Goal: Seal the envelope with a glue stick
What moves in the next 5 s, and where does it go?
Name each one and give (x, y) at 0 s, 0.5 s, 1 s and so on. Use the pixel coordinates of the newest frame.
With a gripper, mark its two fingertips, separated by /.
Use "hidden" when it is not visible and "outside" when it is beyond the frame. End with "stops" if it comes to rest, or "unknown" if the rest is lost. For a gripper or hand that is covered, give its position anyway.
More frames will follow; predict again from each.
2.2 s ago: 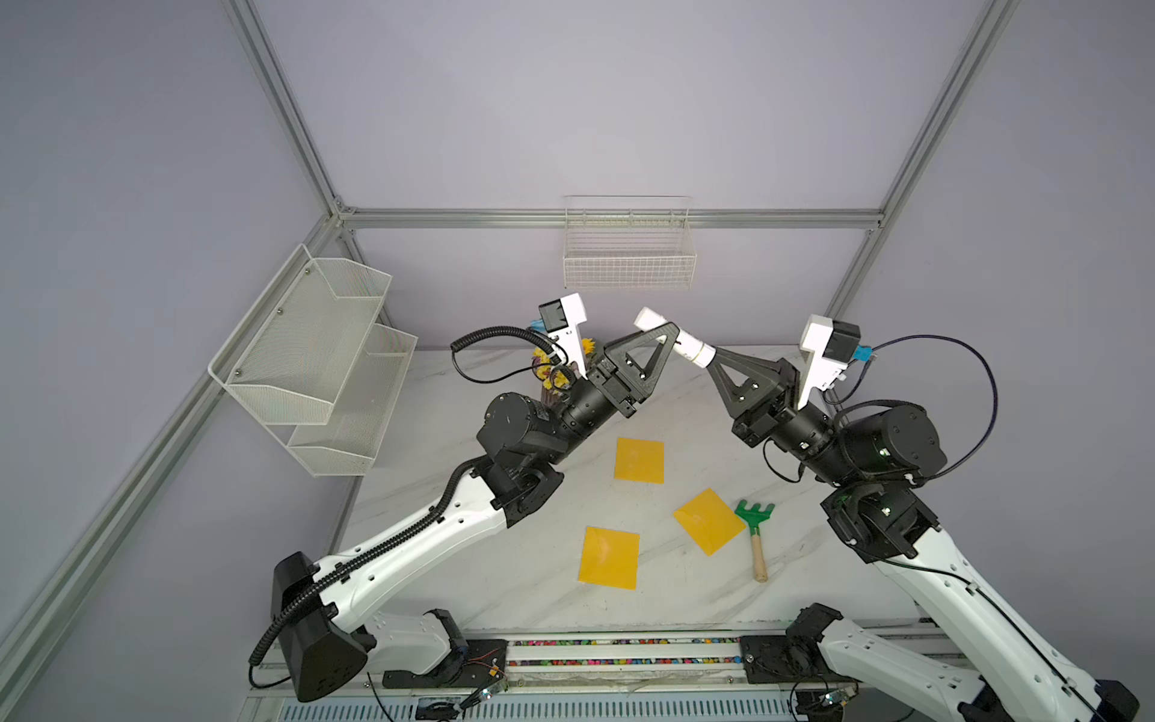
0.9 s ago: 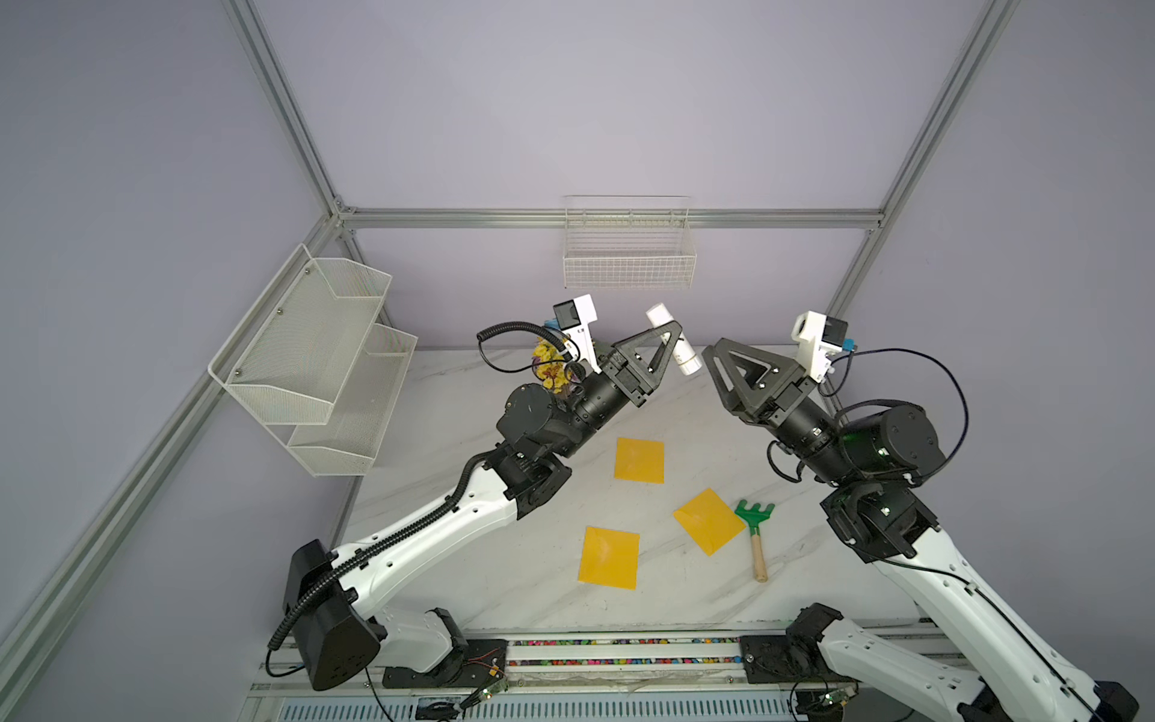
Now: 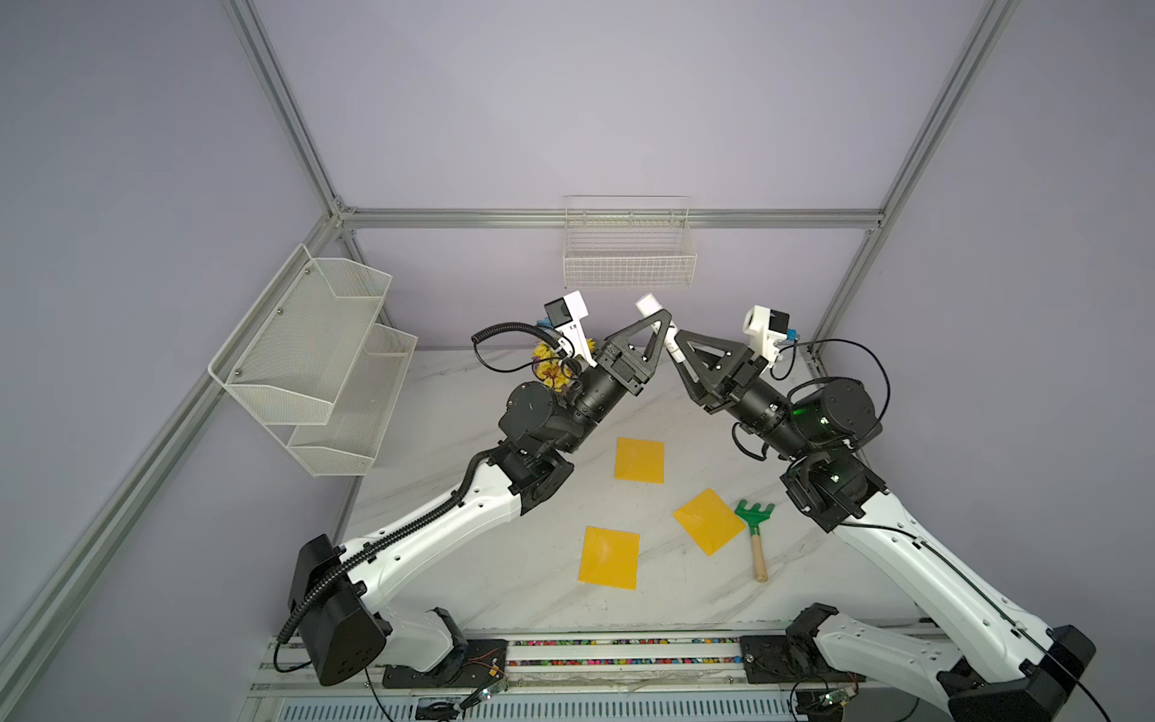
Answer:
white glue stick: (662, 330) (663, 330) (669, 332) (688, 341) (697, 362) (689, 380) (688, 391) (684, 395) stops
robot's left gripper: (665, 315)/(668, 315) (664, 315)/(667, 314) (666, 315)/(669, 313) (640, 350)/(653, 349) (572, 426)/(603, 422) (486, 489)/(516, 477) (469, 506)/(493, 497) (472, 513)/(491, 507) (473, 505)/(489, 502) (476, 504)/(487, 501) (490, 478)/(499, 475)
robot's right gripper: (677, 336)/(669, 347) (672, 334)/(664, 343) (673, 334)/(668, 340) (695, 346)/(694, 349) (698, 368)/(703, 370) (690, 389)/(696, 390) (688, 396)/(695, 397) (687, 400)/(693, 402) (680, 403)/(686, 405) stops

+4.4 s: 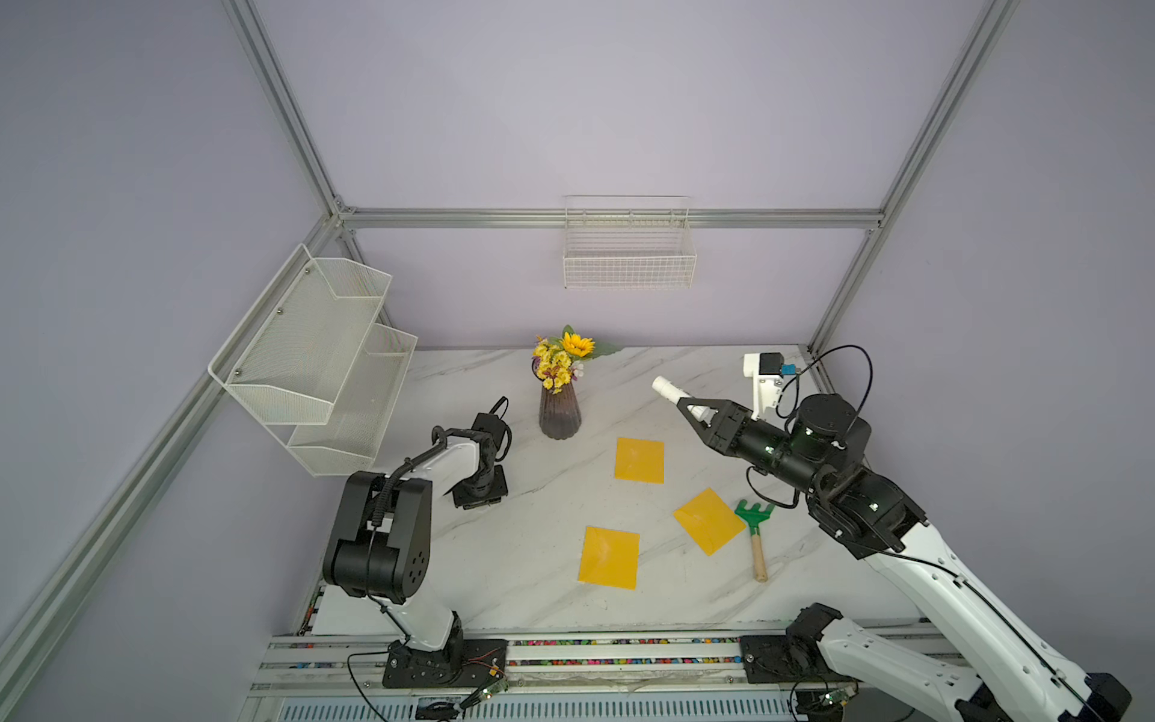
robot's left gripper: (475, 504)/(488, 501) (485, 489)/(494, 486) (516, 434)/(524, 433) (527, 499)/(536, 498) (530, 516)/(548, 516) (530, 517)/(545, 518) (532, 510)/(545, 510) (530, 514)/(544, 515) (532, 516)/(545, 516) (533, 515)/(542, 515) (561, 443)/(571, 443)

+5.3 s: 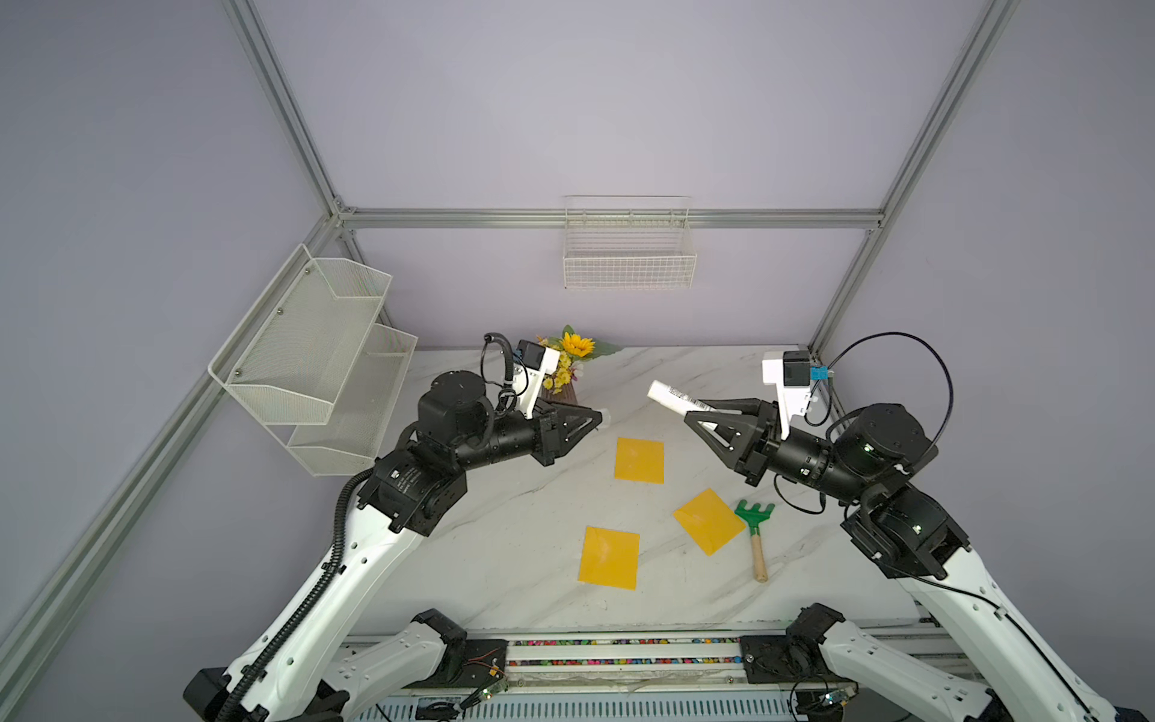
white glue stick: (684, 404) (684, 405) (665, 420) (658, 425) (658, 420) (658, 425) (657, 442) (651, 455) (637, 458) (619, 457) (601, 457)
translucent glue stick cap: (603, 419) (603, 405) (601, 402) (602, 401) (602, 406) (604, 416) (607, 431) (609, 447) (603, 452) (592, 450) (582, 448)
robot's left gripper: (593, 412)/(600, 416) (595, 397)/(594, 407) (596, 393)/(594, 404) (597, 394)/(595, 405) (598, 400)/(596, 410) (599, 405)/(597, 416) (603, 423)/(601, 433) (603, 441)/(601, 450) (602, 442)/(601, 450) (595, 432)/(596, 445) (546, 429)/(572, 448)
robot's right gripper: (686, 417)/(691, 407) (693, 417)/(690, 401) (671, 436)/(664, 418) (668, 440)/(662, 422) (673, 429)/(668, 411) (667, 438)/(663, 421) (665, 457)/(662, 441) (663, 471)/(660, 456) (645, 466)/(643, 454) (635, 461)/(634, 450) (616, 464)/(621, 456)

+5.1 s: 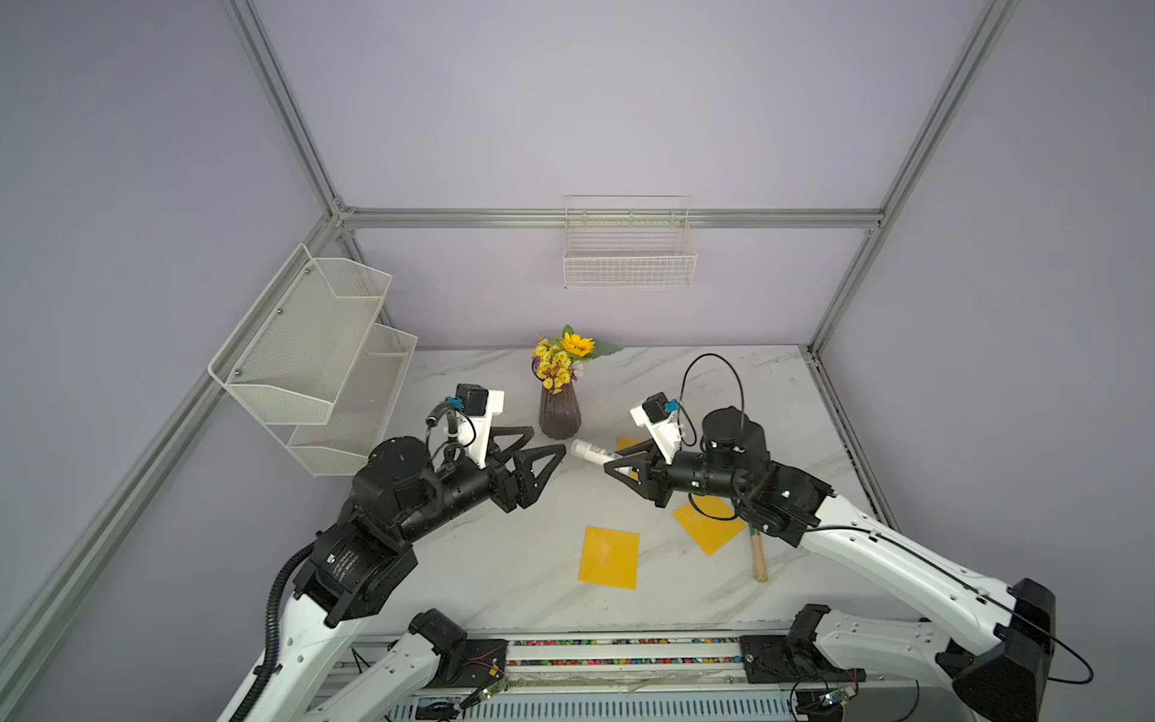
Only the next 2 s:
white glue stick: (597, 457) (578, 480) stops
translucent glue stick cap: (579, 448) (564, 472) stops
robot's left gripper: (537, 431)/(565, 447) (510, 454)/(546, 456) (504, 476)/(540, 472) (466, 472)/(516, 465) (423, 471)/(469, 462)
robot's right gripper: (605, 468)/(612, 460) (579, 492)/(587, 485) (573, 487)/(584, 476) (613, 424)/(651, 406) (717, 427)/(762, 425)

